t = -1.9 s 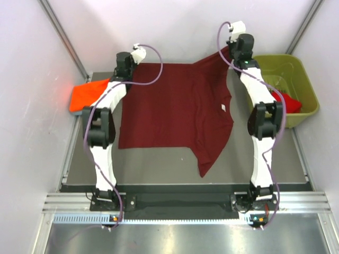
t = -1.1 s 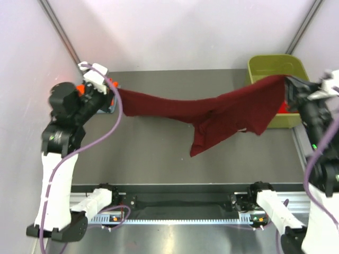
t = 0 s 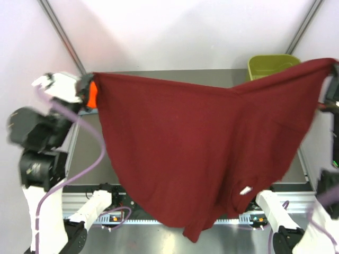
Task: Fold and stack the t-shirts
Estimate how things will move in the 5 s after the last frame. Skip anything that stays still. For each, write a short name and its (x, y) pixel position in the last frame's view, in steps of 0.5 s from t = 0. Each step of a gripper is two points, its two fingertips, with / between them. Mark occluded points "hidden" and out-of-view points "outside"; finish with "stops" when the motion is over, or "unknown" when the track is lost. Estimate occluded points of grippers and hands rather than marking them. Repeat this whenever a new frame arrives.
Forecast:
dark red t-shirt: (204, 143) (192, 142) (183, 120) (203, 118) (209, 116) (194, 112) (189, 100) (214, 103) (200, 120) (190, 129) (183, 122)
robot's left gripper: (92, 72)/(92, 72) (125, 103)/(125, 103) (120, 70)/(120, 70) (90, 74)/(90, 74) (90, 66)/(90, 66) (126, 95)/(126, 95) (116, 63)/(116, 63) (80, 86)/(80, 86) (78, 63)/(78, 63) (127, 95)/(127, 95) (127, 76)/(127, 76)
robot's right gripper: outside (258, 68)/(259, 68) (248, 46)/(249, 45) (327, 59)/(327, 59) outside (246, 53)/(246, 53) (253, 39)/(253, 39) (333, 80)/(333, 80) outside (252, 63)/(252, 63) (235, 57)/(235, 57)

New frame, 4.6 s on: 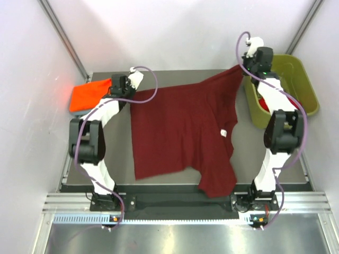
dark red t-shirt: (188, 130) (182, 119) (178, 113) (176, 110) (176, 117) stops
robot's left gripper: (128, 94)/(128, 94) (127, 73)/(127, 73) (126, 67)/(126, 67) (118, 60)/(123, 63) (103, 59)/(113, 63) (130, 129)/(136, 129) (138, 142)/(143, 141) (140, 137)/(145, 135) stops
robot's right gripper: (244, 66)/(245, 66) (232, 56)/(232, 56) (234, 56)/(234, 56) (223, 53)/(230, 50) (225, 63)/(242, 58) (224, 134)/(232, 140) (219, 116)/(225, 123) (220, 118)/(227, 121) (220, 128)/(226, 129) (224, 128)/(225, 128) (234, 124)/(234, 124)

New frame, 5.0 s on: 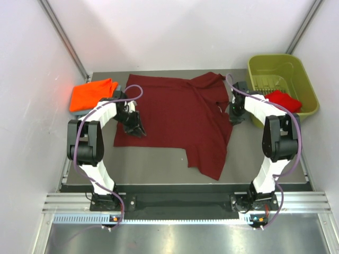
robot's left gripper: (141, 136)/(145, 135) (141, 136)/(145, 135) (136, 140)/(140, 138) (135, 111)/(139, 110) (136, 96)/(140, 96) (135, 106)/(138, 105) (129, 116)/(133, 115) (121, 136)/(127, 133) (109, 147)/(116, 143) stops
robot's right gripper: (233, 125)/(234, 125) (239, 124)/(239, 124) (229, 120)/(240, 121) (218, 107)/(228, 107) (217, 79)/(226, 79) (217, 87)/(226, 89) (218, 100)/(226, 102) (214, 134)/(222, 136) (219, 160)/(228, 163) (223, 164)/(232, 167) (221, 170)/(230, 172)

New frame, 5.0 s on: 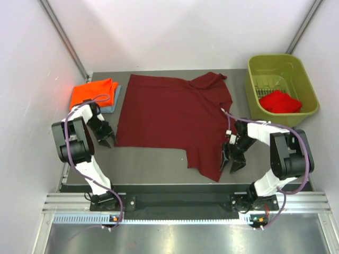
dark red t-shirt: (179, 119) (179, 119) (179, 119) (179, 119) (179, 119) (179, 119) (179, 121) (179, 126) stops
robot's left gripper: (111, 147)/(117, 143) (112, 145)/(117, 141) (115, 145)/(116, 144) (117, 149)/(117, 149) (117, 150)/(117, 150) (116, 147)/(116, 147) (117, 147)/(117, 147) (118, 163)/(118, 163) (111, 161)/(111, 161) (107, 159)/(107, 159) (108, 156)/(108, 156)
robot's right gripper: (221, 170)/(230, 172) (217, 174)/(222, 175) (217, 174)/(219, 174) (219, 175)/(219, 175) (217, 177)/(225, 178) (218, 176)/(218, 176) (224, 175)/(224, 175) (225, 183)/(225, 183) (225, 188)/(225, 188) (223, 193)/(223, 193) (218, 173)/(218, 173)

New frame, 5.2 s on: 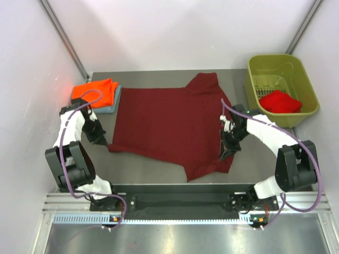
dark red t-shirt: (177, 125) (178, 117) (179, 115) stops
robot's left gripper: (108, 145)/(108, 145) (110, 129)/(110, 129) (120, 119)/(120, 119) (116, 118)/(116, 118) (115, 121)/(116, 120) (114, 114)/(123, 112) (132, 132)/(136, 131) (131, 138)/(136, 137) stops
robot's right gripper: (220, 159)/(220, 159) (223, 132)/(223, 132) (230, 119)/(230, 119) (229, 107)/(229, 107) (228, 110)/(228, 110) (222, 101)/(232, 102) (211, 105)/(217, 105) (206, 110)/(212, 110) (213, 113)/(214, 113) (213, 105)/(213, 105) (209, 104)/(218, 102)

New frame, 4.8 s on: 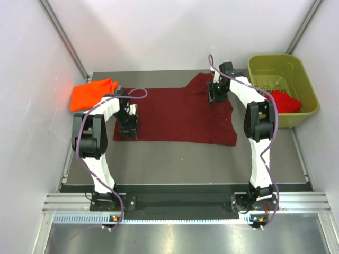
dark red t-shirt: (179, 113) (179, 113) (179, 113) (179, 113) (179, 113) (179, 115) (180, 122) (179, 126) stops
robot's left gripper: (132, 140)/(137, 139) (120, 134)/(129, 134) (108, 138)/(121, 136) (110, 140)/(121, 139) (116, 140)/(121, 139) (119, 140)/(119, 140) (118, 147)/(118, 147) (113, 146)/(119, 144) (111, 131)/(118, 129) (114, 105)/(122, 104) (119, 100)/(126, 100)
robot's right gripper: (208, 103)/(216, 103) (220, 109)/(228, 110) (221, 136)/(230, 138) (228, 137)/(236, 140) (229, 140)/(237, 143) (233, 147)/(233, 147) (235, 153)/(236, 153) (235, 161)/(237, 162) (229, 122)/(239, 124) (220, 97)/(228, 97) (216, 83)/(224, 84)

